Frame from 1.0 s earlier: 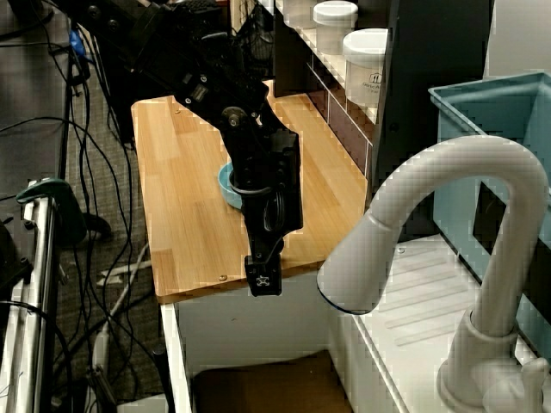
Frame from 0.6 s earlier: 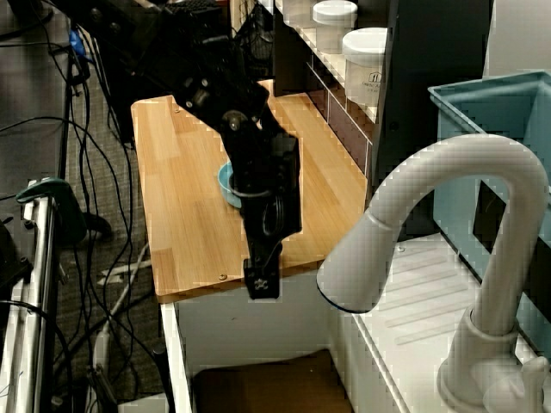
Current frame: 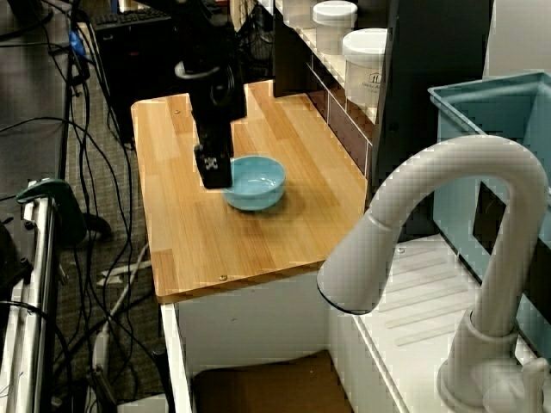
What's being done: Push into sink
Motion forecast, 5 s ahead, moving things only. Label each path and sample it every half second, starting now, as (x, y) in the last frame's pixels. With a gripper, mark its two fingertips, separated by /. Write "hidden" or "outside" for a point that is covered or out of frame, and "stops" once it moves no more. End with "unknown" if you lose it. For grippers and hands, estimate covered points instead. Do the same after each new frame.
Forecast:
light blue bowl: (251, 183) (251, 183) (251, 183) (252, 201) (252, 231) (274, 308) (316, 388) (339, 403) stops
black robot gripper: (218, 187)/(218, 181) (224, 153)/(224, 147) (236, 142)/(236, 137) (245, 163)/(245, 158) (254, 206)/(254, 200) (266, 226)/(266, 220) (280, 259)/(279, 252) (289, 289)/(288, 281) (289, 299)/(288, 291) stops

